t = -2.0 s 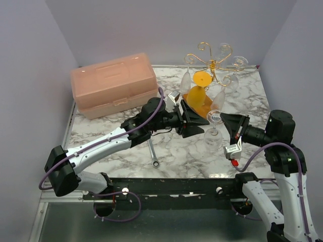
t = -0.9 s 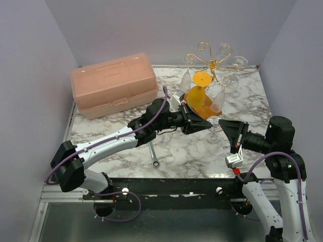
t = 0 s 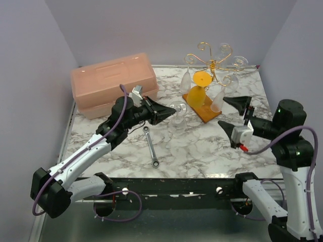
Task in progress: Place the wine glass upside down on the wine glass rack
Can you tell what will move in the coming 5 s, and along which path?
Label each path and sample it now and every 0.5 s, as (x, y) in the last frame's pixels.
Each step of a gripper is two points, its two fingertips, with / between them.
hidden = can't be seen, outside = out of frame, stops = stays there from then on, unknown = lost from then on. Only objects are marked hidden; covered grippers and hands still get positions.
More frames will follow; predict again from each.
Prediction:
clear wine glass: (178, 121) (163, 94) (153, 84) (154, 76) (157, 62) (165, 48) (174, 49) (183, 49) (189, 51) (194, 54) (198, 56)
robot's left gripper: (175, 110)/(175, 110) (162, 84)/(162, 84) (153, 75)/(153, 75) (153, 67)/(153, 67) (154, 55)/(154, 55) (161, 41)/(161, 41) (173, 34)/(174, 33) (180, 36)/(180, 36) (186, 40)/(186, 40) (191, 41)/(191, 41) (194, 43)/(194, 42)
robot's right gripper: (218, 121)/(223, 98) (215, 106)/(227, 85) (214, 107)/(228, 95) (221, 115)/(234, 108) (223, 122)/(236, 115) stops

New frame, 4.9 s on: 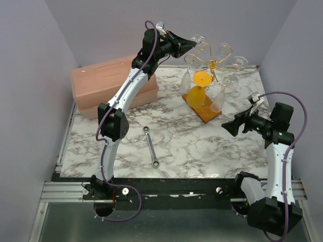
clear wine glass: (197, 55) (200, 57) (202, 57) (203, 57) (203, 54) (202, 51) (200, 49) (199, 50) (199, 51) (199, 54) (199, 55)
robot's left gripper: (193, 42)/(193, 42) (197, 44)/(197, 44) (200, 45)/(200, 45) (200, 43)/(200, 43) (201, 40)/(201, 40) (201, 37)/(201, 37) (198, 35)/(198, 35) (197, 38)/(197, 37) (196, 38)/(196, 37) (194, 41)/(195, 40) (193, 42)/(194, 42)

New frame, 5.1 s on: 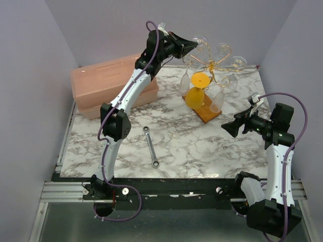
robot's left gripper: (193, 42)/(194, 42) (194, 42)/(194, 42) (194, 43)/(194, 42) (193, 42)/(194, 41) (193, 42)/(193, 41) (193, 43)/(194, 40) (192, 44)/(194, 38) (186, 45)/(190, 33) (159, 49)/(166, 38) (123, 73)/(134, 68) (111, 99)/(127, 101)
robot's right gripper: (222, 125)/(234, 115) (222, 125)/(234, 115) (222, 125)/(234, 115) (222, 125)/(234, 115) (222, 125)/(234, 115) (222, 125)/(234, 115) (222, 125)/(234, 115) (222, 125)/(234, 115) (223, 125)/(235, 115) (230, 123)/(245, 116) (247, 111)/(264, 112)

